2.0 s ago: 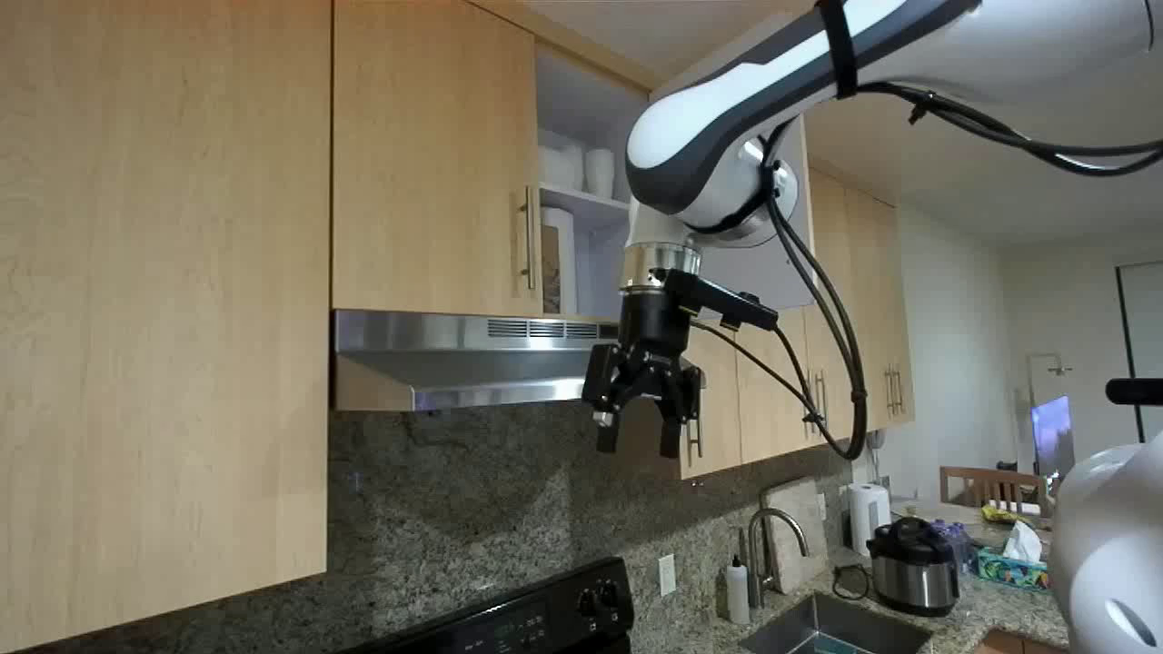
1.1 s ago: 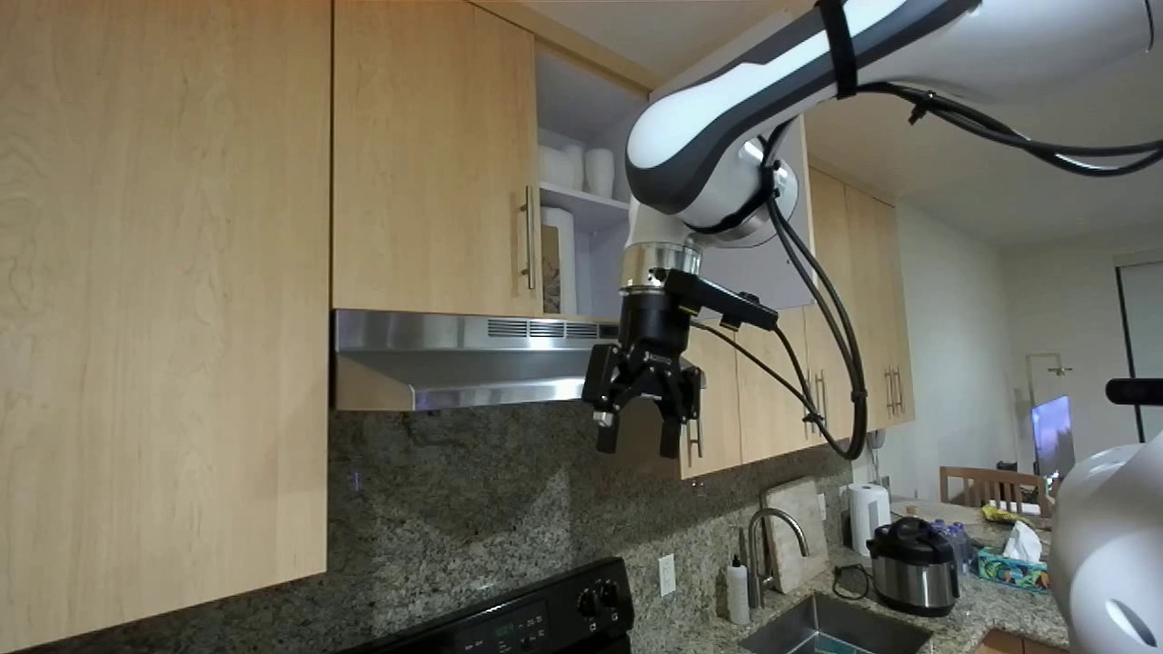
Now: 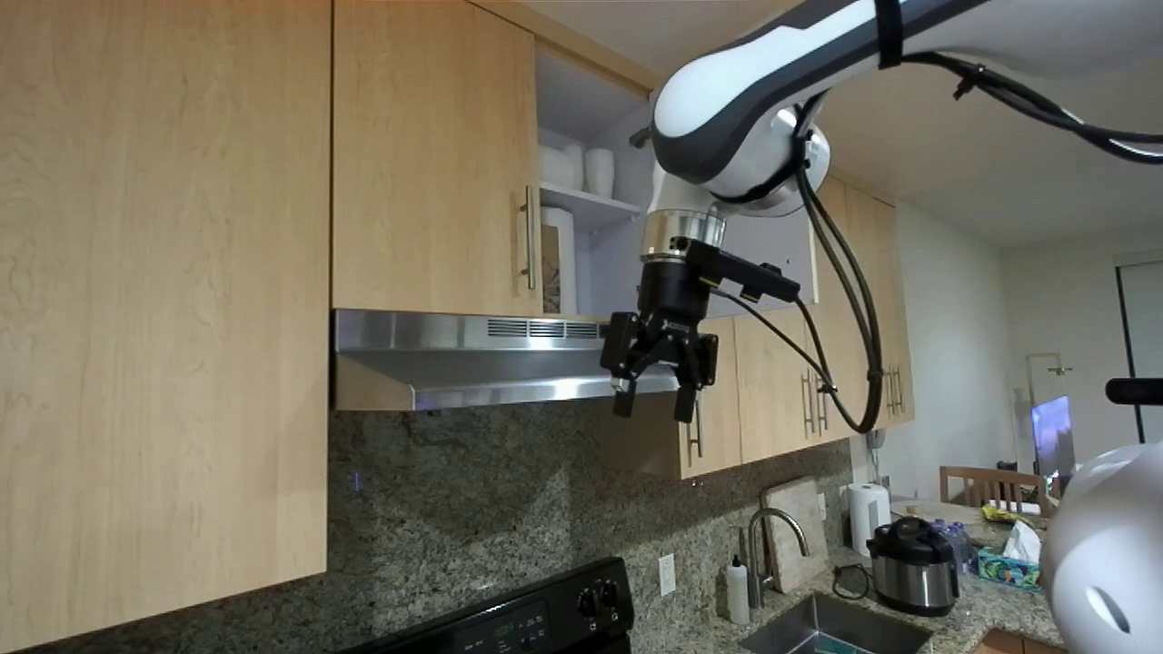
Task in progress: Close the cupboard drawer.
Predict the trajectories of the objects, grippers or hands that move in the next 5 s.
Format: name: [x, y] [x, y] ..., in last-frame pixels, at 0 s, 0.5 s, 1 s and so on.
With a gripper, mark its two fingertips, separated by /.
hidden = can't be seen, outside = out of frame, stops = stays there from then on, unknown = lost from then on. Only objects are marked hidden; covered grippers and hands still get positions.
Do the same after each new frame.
gripper: [683, 423]/[627, 419] [713, 388]/[660, 387] [719, 369]/[666, 365] [750, 304]/[700, 302] [766, 292]/[716, 288] [784, 291]/[734, 284] [816, 262]/[765, 251] [840, 238]/[788, 226] [883, 242]/[827, 231] [897, 241]/[843, 231] [890, 253]/[838, 242]

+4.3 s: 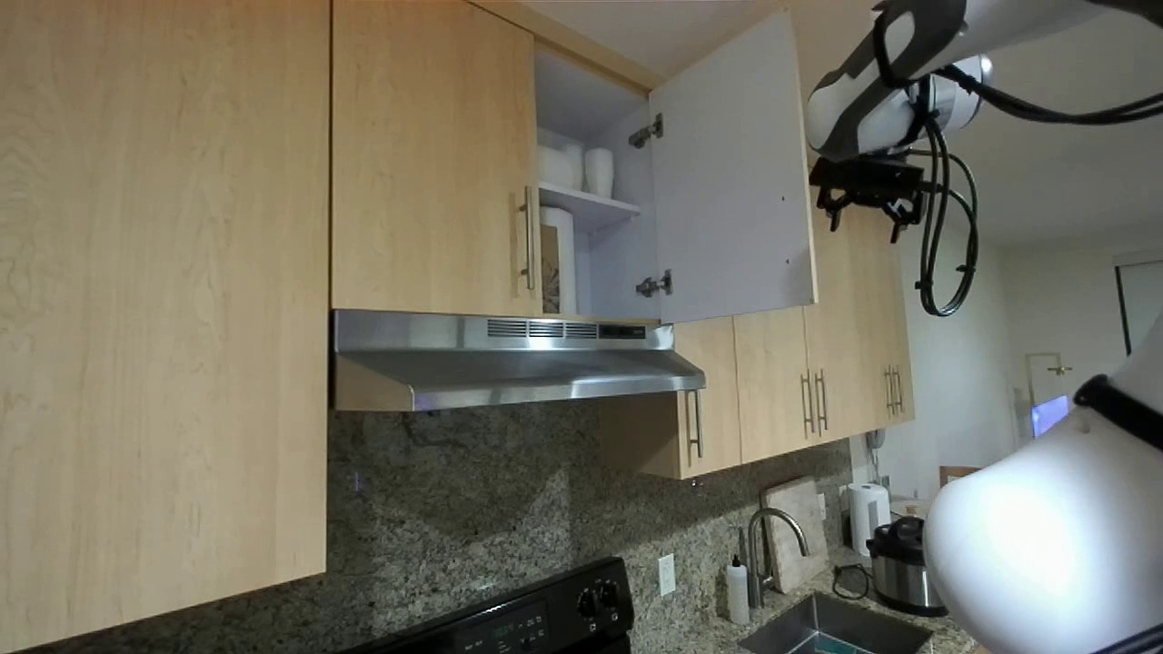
gripper: [891, 239]/[836, 229] [889, 253]/[837, 242] [890, 250]/[839, 240] [908, 243]/[856, 233] [888, 246]/[837, 237] [874, 244]/[825, 236] [863, 251]/[814, 242] [849, 231]/[801, 220] [828, 235]/[780, 223] [856, 234]/[805, 224] [872, 243]/[821, 234]

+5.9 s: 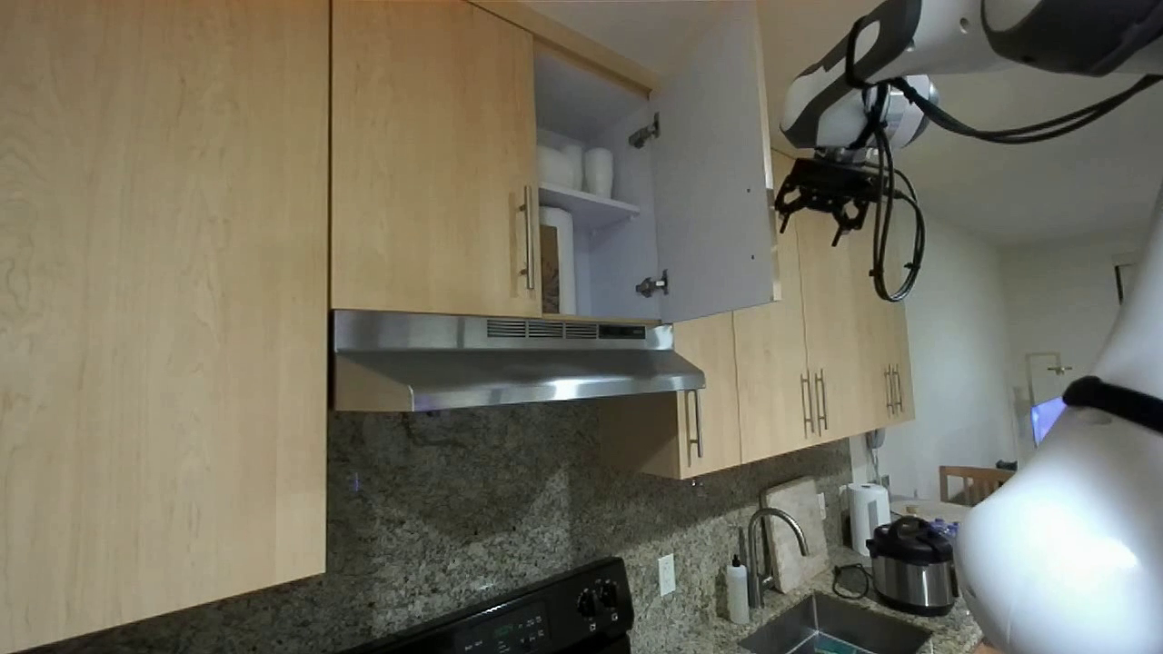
light wooden cupboard door with metal handle: [712, 174] [695, 172] [678, 170] [671, 169] stops
gripper: [830, 243]/[783, 231] [795, 245]/[748, 233] [756, 231]/[711, 220] [711, 222]/[666, 213] [748, 195]/[702, 183] [737, 198]/[694, 184] [730, 200]/[688, 185] [729, 200]/[688, 185] [713, 204]/[674, 188] [688, 192]/[651, 176] [682, 190]/[645, 175]

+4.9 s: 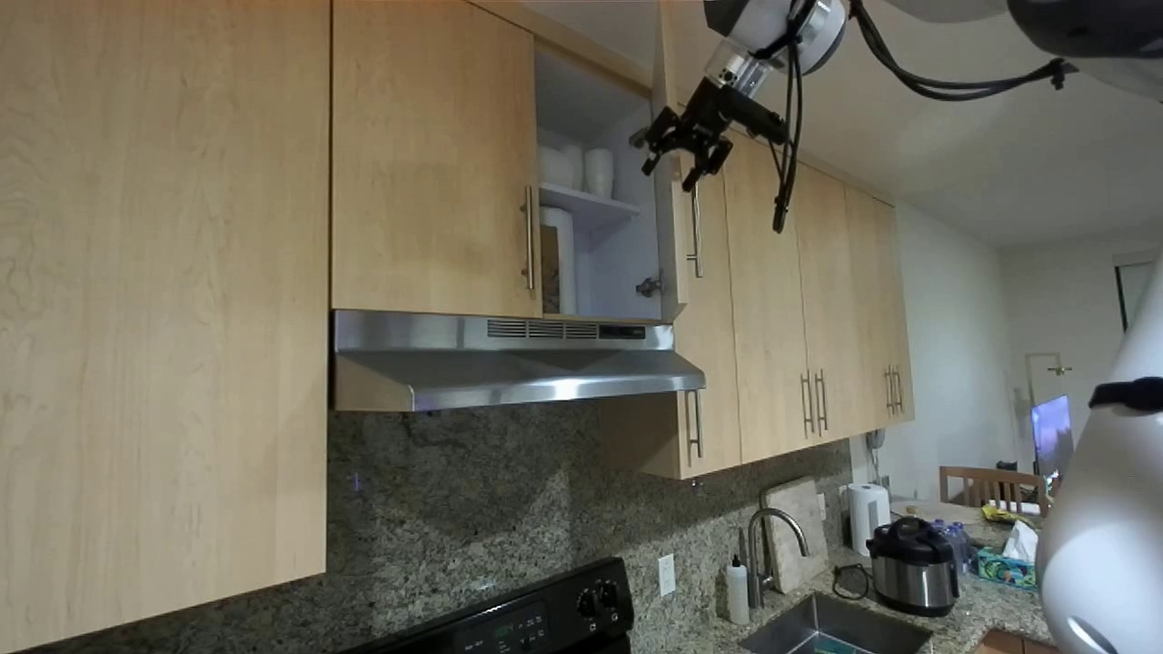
light wooden cupboard door with metal handle: [667, 169] [655, 171] [644, 173] [633, 176] [623, 179] [616, 181] [610, 184] stops
gripper: [683, 190]/[646, 175] [673, 192]/[637, 177] [647, 196]/[611, 181] [619, 204]/[584, 192] [593, 201]/[561, 187] [610, 186]/[579, 173] [653, 224]/[621, 215] [689, 280]/[652, 277] [748, 308]/[706, 302] [788, 318]/[744, 312] [787, 318]/[743, 312]

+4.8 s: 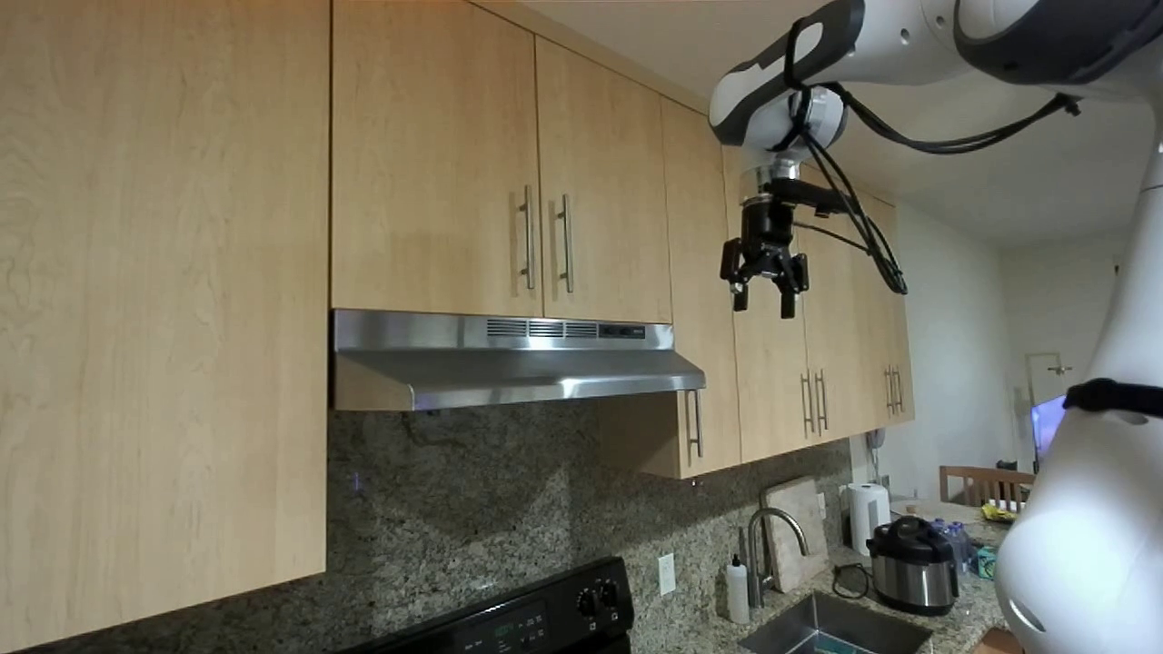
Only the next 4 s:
gripper: [787, 318]/[743, 312] [783, 327]/[740, 321] [773, 355]/[729, 350] [768, 371]/[725, 366] [762, 392]/[723, 390] [748, 442]/[719, 448] [750, 468]/[734, 484] [732, 484]/[711, 498] [709, 484]/[679, 489]

